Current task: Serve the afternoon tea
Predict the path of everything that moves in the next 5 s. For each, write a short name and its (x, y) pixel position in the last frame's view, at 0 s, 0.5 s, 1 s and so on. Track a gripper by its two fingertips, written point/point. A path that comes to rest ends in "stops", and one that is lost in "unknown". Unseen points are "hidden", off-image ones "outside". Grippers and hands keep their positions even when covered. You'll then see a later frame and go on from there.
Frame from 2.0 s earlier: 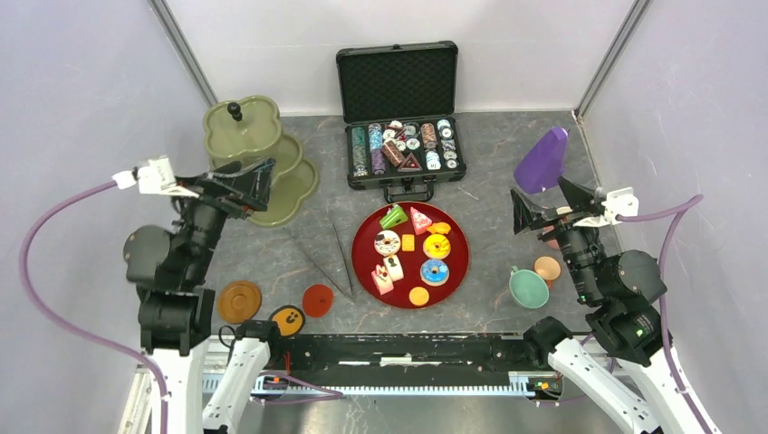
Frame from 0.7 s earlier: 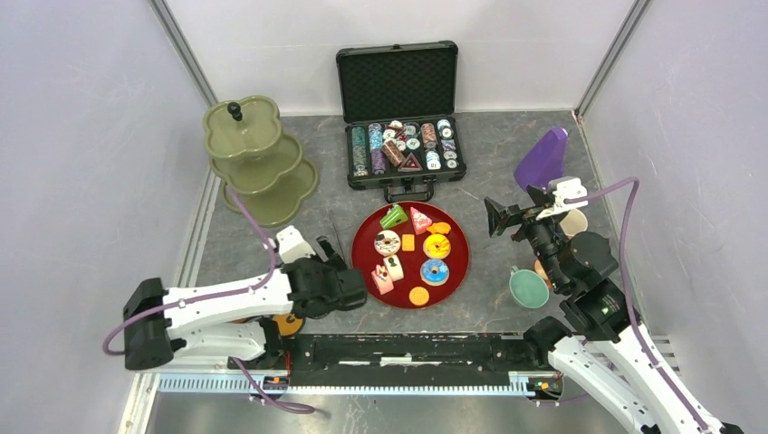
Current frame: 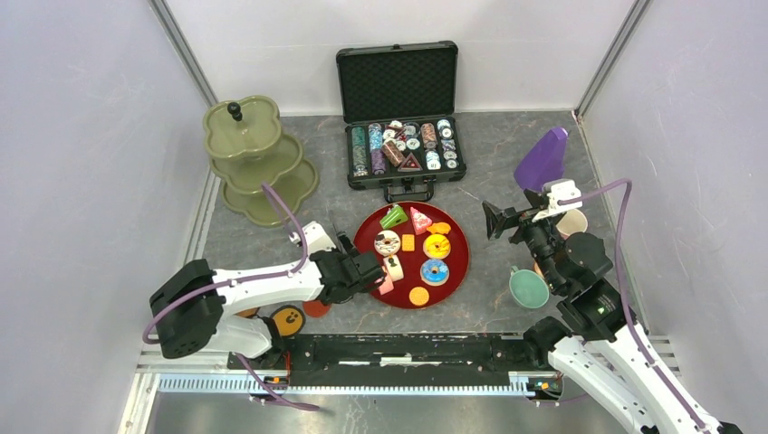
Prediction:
metal tongs: (328, 257) (328, 257) (328, 257) (328, 257) hidden (331, 232) (337, 245) (354, 255) (363, 251) (369, 248) (371, 248)
robot's left gripper: (320, 272)/(348, 253) (320, 271)/(345, 254) (316, 272)/(341, 256) (317, 268)/(340, 254) (318, 259)/(340, 250) (312, 234)/(338, 235) (319, 244)/(342, 252) (339, 257)/(358, 266) (350, 251)/(368, 260) (356, 244)/(374, 254) (359, 244)/(376, 254)

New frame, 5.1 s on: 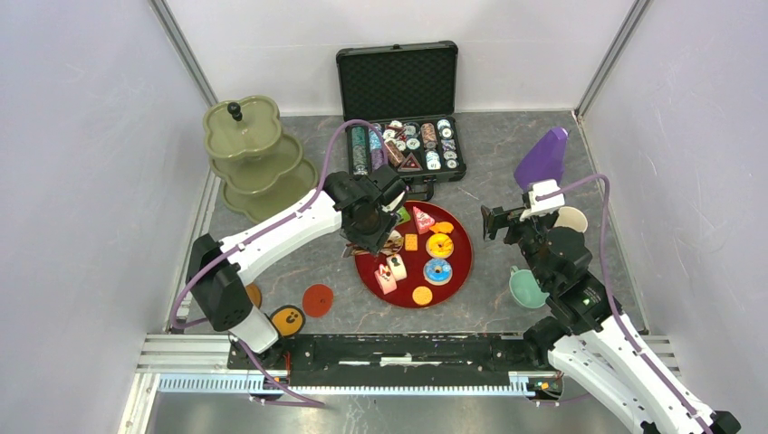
metal tongs: (371, 248) (369, 243) (355, 222) (328, 192) hidden hidden hidden hidden hidden (314, 182) (349, 222)
white sprinkled donut: (390, 242) (388, 234) (383, 216) hidden hidden hidden hidden hidden hidden hidden (278, 149)
robot's left gripper: (360, 244)/(375, 253) (360, 242)/(373, 249) (344, 225)/(358, 232) (303, 185)/(318, 189) (294, 170)/(307, 175) (282, 167)/(296, 172) (282, 169)/(297, 174) (281, 170)/(298, 176) (280, 169)/(298, 175) (311, 180)/(328, 184) (350, 226)/(364, 234)

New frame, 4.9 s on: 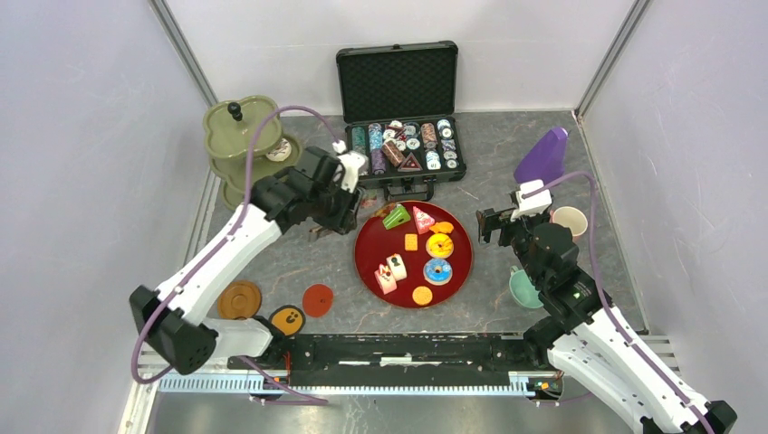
metal tongs: (346, 221) (363, 225) (367, 225) (369, 223) (367, 224) (360, 221) (343, 202) (332, 188) hidden hidden hidden
green cake slice: (397, 216) (397, 216) (397, 216) (399, 215) (399, 214) (391, 208) (348, 180) (320, 160) hidden hidden hidden
robot's left gripper: (342, 218)/(356, 226) (354, 225)/(367, 233) (354, 224)/(367, 234) (360, 224)/(368, 230) (360, 229)/(367, 235) (355, 224)/(363, 230) (311, 206)/(321, 209) (315, 195)/(324, 197) (306, 192)/(314, 194) (293, 192)/(301, 193) (289, 194)/(301, 196)

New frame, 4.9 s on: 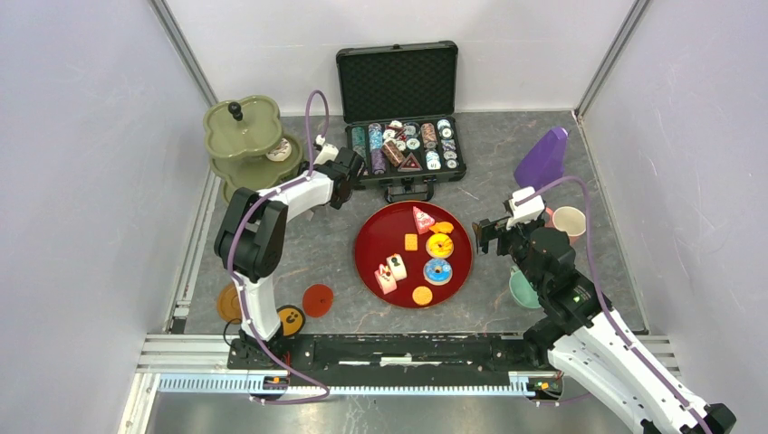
metal tongs: hidden hidden hidden (365, 217) (394, 233) (412, 239) (426, 244) (430, 246) (432, 247) (433, 246) (425, 244)
robot's left gripper: (289, 194)/(300, 196) (291, 194)/(304, 196) (298, 194)/(311, 196) (329, 207)/(345, 210) (385, 237)/(399, 238) (406, 247)/(423, 246) (415, 247)/(433, 244) (416, 252)/(436, 249) (421, 254)/(439, 251) stops

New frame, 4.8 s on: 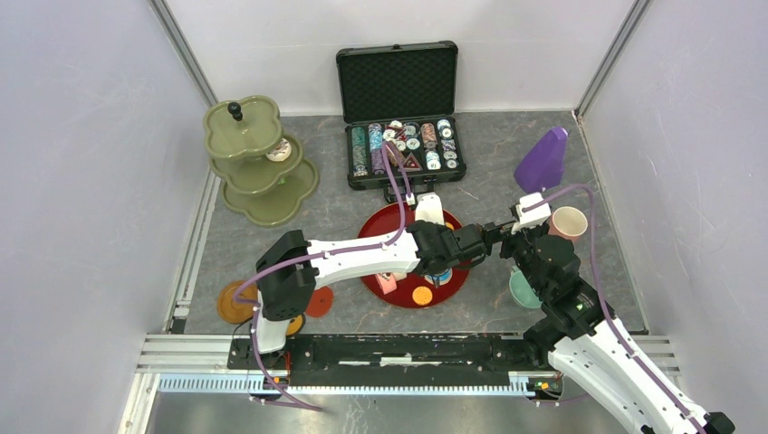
metal tongs: (433, 246) (408, 241) (353, 235) (286, 235) (267, 234) (261, 230) (267, 222) (270, 221) (272, 221) (273, 222) (292, 235)
white sprinkled donut: (278, 149) (278, 149) (278, 149) (274, 152) (264, 162) (256, 169) stops
red triangular cake slice: hidden hidden (322, 195) hidden hidden hidden hidden hidden hidden (270, 199) (269, 199)
robot's left gripper: (425, 253)/(437, 250) (422, 249)/(434, 246) (349, 240)/(360, 239) (277, 237)/(288, 233) (253, 249)/(263, 242) (262, 238)/(270, 231) (268, 236)/(277, 228) (265, 238)/(280, 224) (272, 235)/(283, 224) (274, 233)/(285, 223) (285, 235)/(294, 226)

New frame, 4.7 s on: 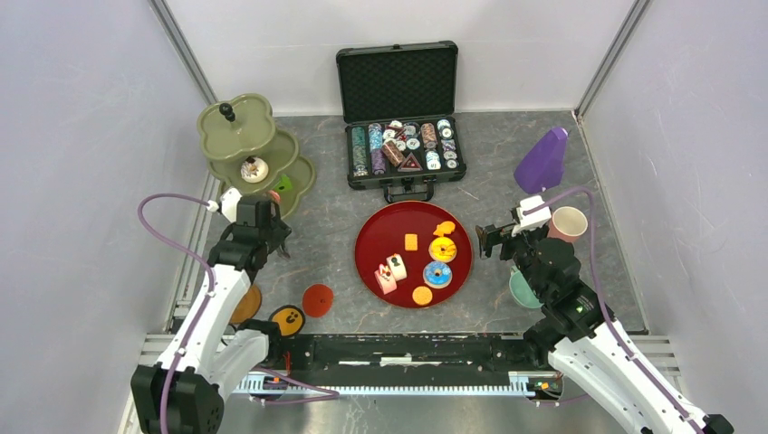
metal tongs: (274, 222) (307, 247) (341, 272) (348, 290) (360, 292) (357, 281) (350, 249) (342, 216) (334, 187) (326, 169) (319, 178)
pink layered cake piece: (385, 279) (385, 279) (385, 279) (385, 279) (385, 278) (378, 268) (358, 230) (337, 192) (320, 159) (301, 146) (296, 162)
robot's left gripper: (272, 237)/(283, 226) (306, 236)/(318, 230) (340, 272)/(357, 275) (334, 297)/(353, 299) (349, 300)/(367, 302) (351, 290)/(363, 293) (343, 281)/(354, 283) (318, 226)/(329, 229) (330, 189)/(337, 192) (310, 173)/(318, 176) (302, 183)/(309, 186)

